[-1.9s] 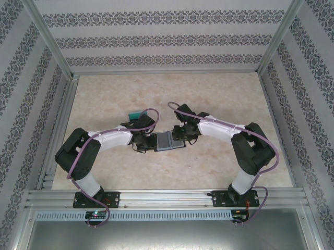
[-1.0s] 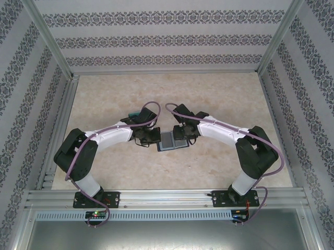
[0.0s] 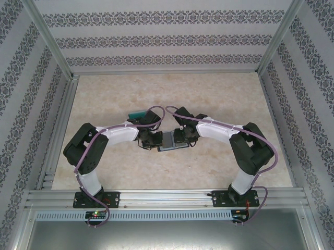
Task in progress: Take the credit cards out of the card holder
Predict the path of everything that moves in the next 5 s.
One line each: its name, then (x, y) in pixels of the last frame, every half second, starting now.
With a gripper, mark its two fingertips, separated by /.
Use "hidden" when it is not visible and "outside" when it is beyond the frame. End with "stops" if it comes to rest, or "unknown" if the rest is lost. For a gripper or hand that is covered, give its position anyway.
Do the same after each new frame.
robot's right gripper: (178, 140)/(185, 139) (179, 139)/(186, 139) (178, 141)/(185, 141) (173, 139)/(180, 140) (171, 139)/(178, 140) (178, 134)/(186, 135) (180, 137)/(189, 138) (180, 141)/(189, 141) (180, 142)/(189, 142) (176, 141)/(185, 141) (174, 141)/(184, 141)

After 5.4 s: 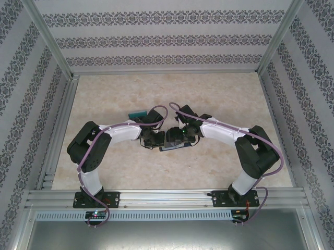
robot's left gripper: (162, 146)/(162, 146) (161, 146)/(162, 146) (158, 140)/(160, 140) (164, 141)/(166, 140) (169, 140)/(170, 139) (170, 141)/(171, 140) (171, 140)/(172, 140) (171, 140)/(171, 140) (167, 141)/(168, 141) (168, 141)/(171, 140) (169, 141)/(171, 140)
robot's right gripper: (169, 140)/(182, 140) (170, 134)/(184, 135) (179, 135)/(182, 135) (182, 141)/(185, 141) (180, 141)/(183, 141) (179, 141)/(181, 142) stops

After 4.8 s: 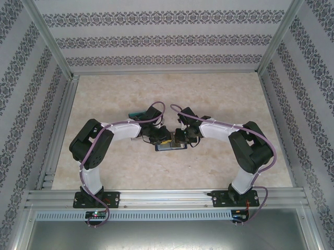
black VIP credit card: (175, 140) (175, 140) (175, 140) (173, 139) (170, 139) (170, 139) (166, 139) (162, 138) (157, 137) (149, 131) (141, 130)
robot's left gripper: (169, 141)/(171, 140) (169, 142)/(171, 141) (169, 142)/(170, 141) (167, 141)/(167, 141) (164, 141)/(164, 141) (165, 141)/(168, 139) (167, 140)/(167, 140) (163, 140)/(163, 140) (155, 140)/(155, 140) (147, 127)/(147, 127) (138, 125)/(138, 125)
robot's right gripper: (177, 141)/(180, 141) (177, 141)/(180, 141) (177, 141)/(180, 141) (177, 141)/(180, 141) (177, 141)/(180, 141) (177, 141)/(180, 141) (177, 141)/(180, 141) (177, 141)/(180, 141) (177, 141)/(180, 141) (176, 133)/(186, 134) (181, 123)/(197, 126)

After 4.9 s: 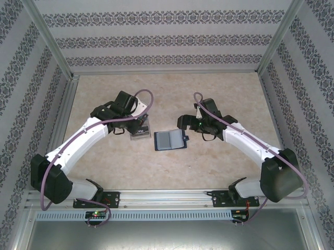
robot's left gripper: (138, 124)/(139, 124) (135, 126)/(135, 126) (137, 130)/(137, 130) (136, 131)/(136, 131) (138, 129)/(138, 132) (137, 119)/(140, 129) (131, 109)/(147, 118) (130, 128)/(146, 124) (155, 138)/(164, 134) (159, 141)/(167, 137) (159, 142)/(167, 138)
robot's right gripper: (180, 124)/(196, 126) (184, 123)/(200, 127) (185, 124)/(201, 128) (185, 124)/(200, 128) (184, 124)/(200, 128) (184, 124)/(199, 128) (179, 135)/(189, 135) (180, 141)/(187, 141) (182, 143)/(185, 143) stops

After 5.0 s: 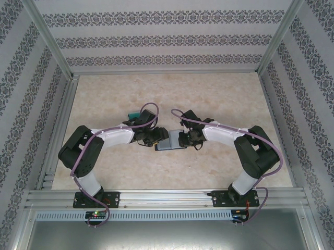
robot's left gripper: (159, 142)/(167, 138) (162, 142)/(170, 138) (169, 138)/(177, 135) (177, 135)/(185, 132) (178, 136)/(186, 133) (163, 139)/(172, 135) (162, 143)/(171, 140) stops
robot's right gripper: (182, 143)/(185, 143) (182, 144)/(185, 143) (182, 144)/(186, 144) (187, 137)/(193, 138) (188, 141)/(193, 142) stops

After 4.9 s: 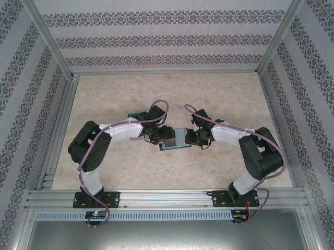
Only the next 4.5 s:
robot's left gripper: (164, 141)/(173, 138) (163, 142)/(172, 139) (164, 143)/(173, 140) (170, 140)/(179, 138) (177, 135)/(186, 133) (179, 136)/(188, 134) (165, 138)/(173, 136) (167, 140)/(173, 138) (170, 138)/(175, 136) (171, 140)/(175, 138)

